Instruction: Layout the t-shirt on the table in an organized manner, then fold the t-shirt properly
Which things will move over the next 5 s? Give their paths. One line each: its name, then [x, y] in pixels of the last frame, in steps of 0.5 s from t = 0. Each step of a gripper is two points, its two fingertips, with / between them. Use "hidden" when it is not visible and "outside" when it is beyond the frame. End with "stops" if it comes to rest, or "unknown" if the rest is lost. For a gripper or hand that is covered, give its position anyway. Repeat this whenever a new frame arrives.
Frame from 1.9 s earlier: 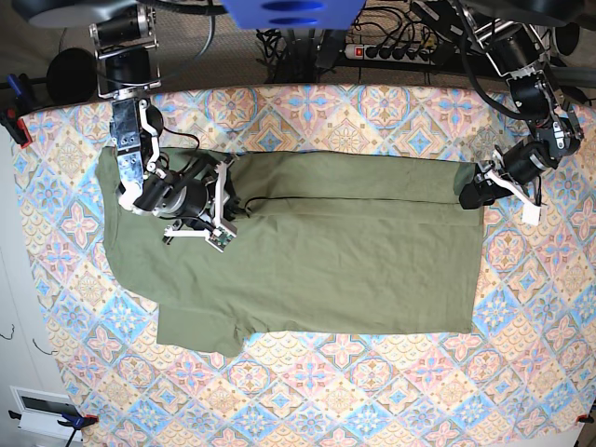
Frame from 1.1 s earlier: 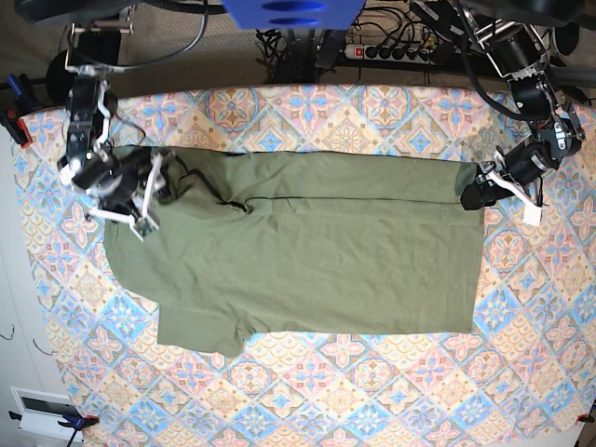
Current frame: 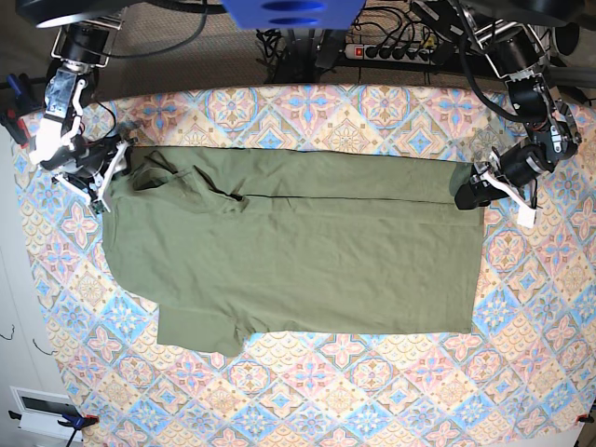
robot's left gripper: [468, 197]/[456, 198] [468, 196]/[456, 198] [467, 197]/[455, 198] [467, 197]/[455, 198] [467, 197]/[455, 198] [474, 225]/[462, 227] [447, 197]/[434, 196] [441, 183]/[427, 179] [445, 159]/[439, 157] [459, 134]/[449, 129] [472, 134]/[457, 133]
robot's right gripper: [124, 160]/[107, 167] [131, 173]/[120, 177] [127, 221]/[124, 222] [161, 183]/[158, 184] [150, 169]/[147, 170] [156, 161]/[153, 163] [142, 159]/[140, 161] [146, 153]/[143, 154] [142, 138]/[139, 140] [116, 124]/[114, 126] [104, 134]/[101, 136]

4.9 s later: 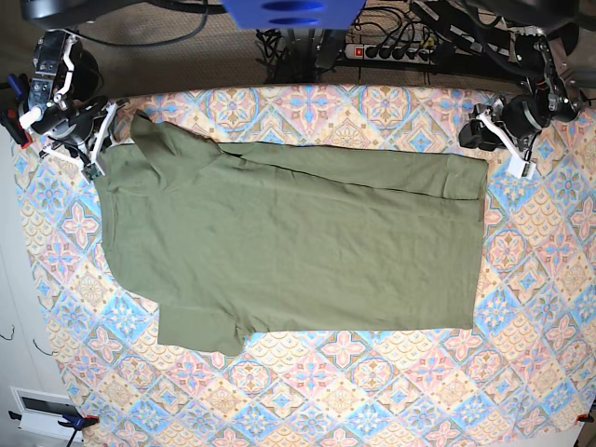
robot's left gripper: [476, 130]/[460, 127] [457, 153]/[446, 156] [449, 148]/[449, 148] [455, 140]/[455, 140] stops
robot's right gripper: [104, 134]/[101, 135] [105, 136]/[102, 138] [78, 104]/[57, 108] [130, 114]/[111, 121] [143, 122]/[124, 128] [141, 117]/[122, 123] [157, 137]/[148, 141] [136, 181]/[134, 182] [141, 188]/[131, 191] [120, 156]/[91, 164] [122, 133]/[97, 133]

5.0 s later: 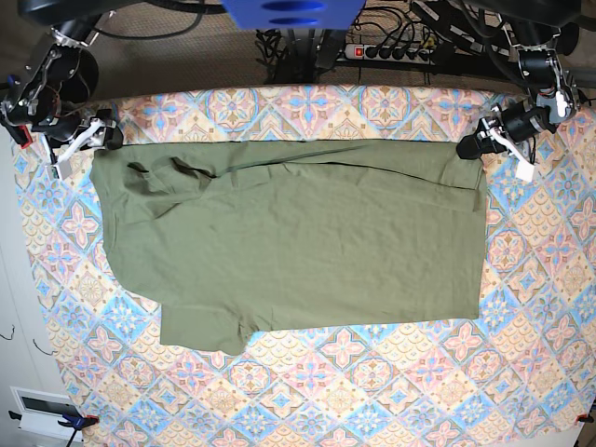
olive green t-shirt: [291, 234] [291, 234] [289, 228] [283, 202] [284, 190] stops
robot's left gripper: [455, 137]/[455, 137] [455, 138]/[455, 138] [454, 130]/[453, 130] [457, 108]/[456, 108] [462, 93]/[462, 93] [489, 86]/[477, 87] [521, 134]/[509, 137] [514, 221]/[499, 223] [483, 263]/[468, 267] [470, 265]/[458, 274] [473, 261]/[461, 270]
robot's right gripper: [122, 133]/[97, 133] [129, 155]/[108, 153] [127, 153]/[126, 153] [110, 120]/[110, 120] [112, 112]/[109, 112] [88, 113]/[72, 113] [71, 160]/[53, 160] [98, 212]/[79, 217] [121, 234]/[103, 238] [120, 230]/[102, 235] [130, 229]/[112, 234]

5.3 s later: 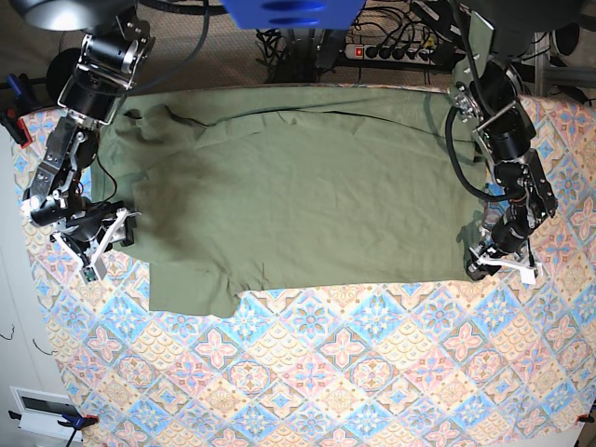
olive green t-shirt: [284, 189] [284, 189] [284, 188] [284, 188] [284, 188] [284, 188] [284, 181] [283, 173] [282, 153] [283, 143] [287, 142]
robot's left gripper: [478, 257]/[466, 267] [467, 256]/[455, 265] [459, 249]/[458, 249] [456, 248]/[455, 248] [454, 248]/[453, 248] [455, 248]/[453, 249] [453, 252]/[452, 252] [454, 226]/[453, 226] [460, 191]/[459, 190] [493, 176]/[492, 176] [493, 147]/[487, 147]
robot's right gripper: [129, 229]/[111, 234] [130, 230]/[112, 234] [138, 242]/[121, 247] [163, 260]/[147, 265] [162, 264]/[147, 267] [163, 263]/[161, 263] [149, 277]/[148, 277] [104, 253]/[103, 253] [92, 184]/[91, 184] [96, 154]/[95, 154] [116, 150]/[102, 156]

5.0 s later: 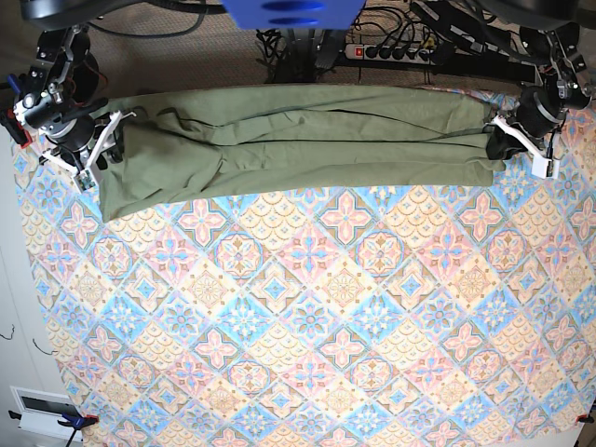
robot's left gripper: [493, 147]/[487, 147] [519, 138]/[501, 138] [493, 144]/[476, 144] [481, 143]/[465, 144] [470, 140]/[468, 140] [487, 147]/[485, 147] [406, 144]/[403, 143] [365, 143]/[362, 142] [367, 158]/[346, 146] [402, 158]/[381, 145] [443, 163]/[420, 153]
robot's right gripper: [116, 150]/[102, 156] [108, 151]/[90, 159] [122, 163]/[104, 171] [125, 170]/[107, 179] [125, 168]/[108, 177] [126, 167]/[108, 176] [125, 169]/[107, 178] [125, 169]/[107, 177] [125, 169]/[107, 178] [125, 169]/[107, 178] [145, 148]/[128, 157]

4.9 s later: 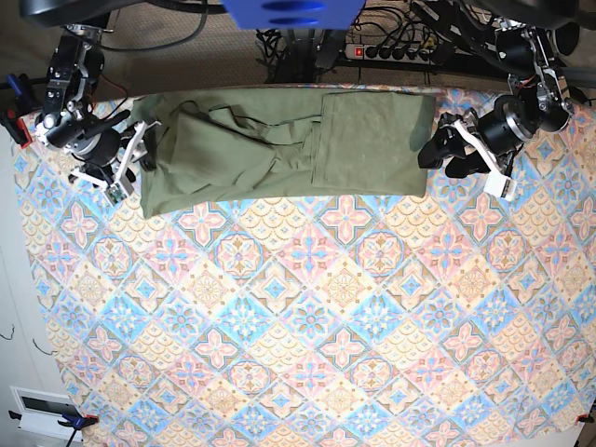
olive green t-shirt: [278, 145] [278, 145] [278, 145] [278, 145] [279, 145] [280, 145] [281, 144] [251, 164] [226, 181] [260, 176] [277, 173]
robot's left gripper: [444, 163]/[420, 153] [443, 163]/[419, 153] [444, 162]/[420, 152] [444, 162]/[420, 152] [443, 157]/[421, 150] [444, 158]/[422, 152] [444, 164]/[422, 157] [445, 170]/[423, 163] [423, 167]/[423, 166] [383, 165]/[383, 165] [349, 164]/[348, 164]
robot's right gripper: [149, 159]/[132, 169] [158, 145]/[134, 155] [165, 153]/[132, 165] [168, 146]/[136, 156] [175, 143]/[145, 153] [191, 141]/[161, 150] [189, 140]/[185, 141] [129, 168]/[126, 168] [132, 188]/[130, 189] [200, 184]/[197, 186] [258, 186]/[256, 189]

